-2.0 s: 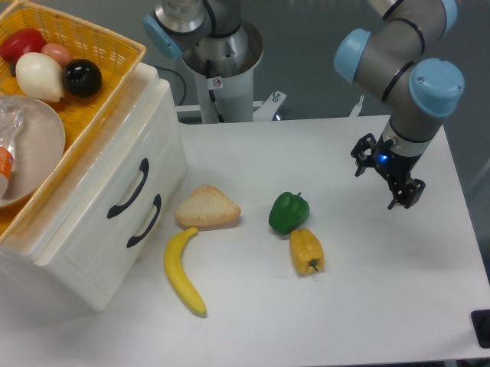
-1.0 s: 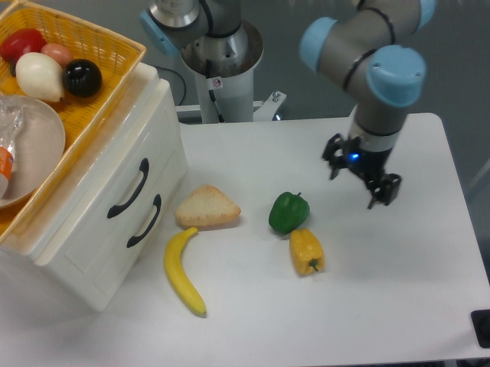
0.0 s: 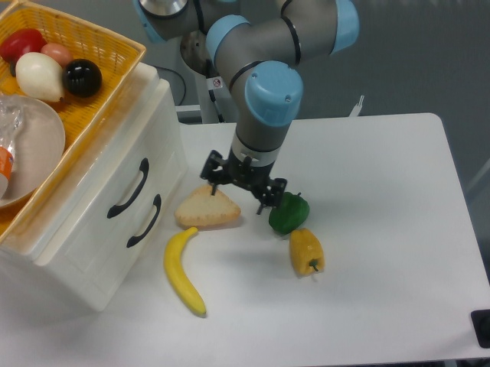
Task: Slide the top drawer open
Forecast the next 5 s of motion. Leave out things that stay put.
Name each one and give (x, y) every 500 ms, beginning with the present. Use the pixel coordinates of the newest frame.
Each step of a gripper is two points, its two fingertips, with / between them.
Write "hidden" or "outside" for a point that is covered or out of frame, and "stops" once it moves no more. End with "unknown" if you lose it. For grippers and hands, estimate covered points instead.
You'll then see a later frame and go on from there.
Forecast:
gripper: (259, 207)/(217, 191) (218, 211)/(176, 192) (196, 216)/(153, 196) (187, 217)/(144, 196) (181, 213)/(140, 191) (178, 210)/(138, 187) (174, 208)/(134, 185) (174, 210)/(134, 187) (174, 211)/(134, 188) (178, 215)/(138, 192) (178, 215)/(139, 191)

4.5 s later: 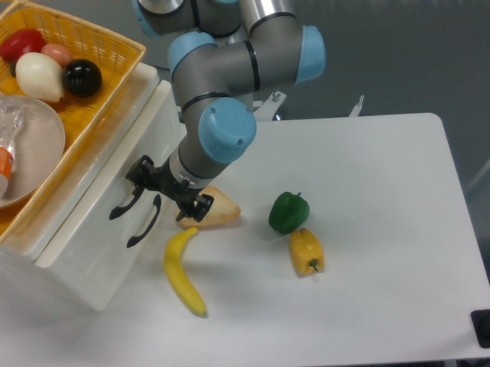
white top drawer with black handle: (74, 175) (78, 176) (82, 177) (86, 179) (90, 181) (96, 182) (105, 183) (112, 185) (118, 186) (124, 188) (129, 189)
gripper: (178, 215)/(138, 192) (178, 215)/(139, 191) (186, 215)/(148, 190) (188, 216)/(149, 192) (192, 221)/(153, 196) (199, 223)/(160, 198) (211, 222)/(172, 197) (215, 223)/(176, 198) (223, 223)/(182, 199) (229, 224)/(189, 201) (235, 225)/(195, 201)

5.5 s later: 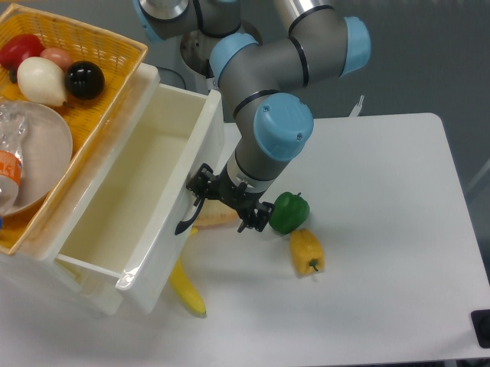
white top drawer with black handle: (134, 190) (139, 191) (142, 192) stops
gripper: (239, 226)/(199, 202) (244, 226)/(204, 203) (248, 228)/(208, 204) (253, 227)/(212, 204) (254, 227)/(213, 204) (248, 228)/(207, 204) (252, 228)/(212, 204) (263, 227)/(221, 204) (288, 231)/(246, 206) (328, 229)/(288, 201) (349, 236)/(321, 201)

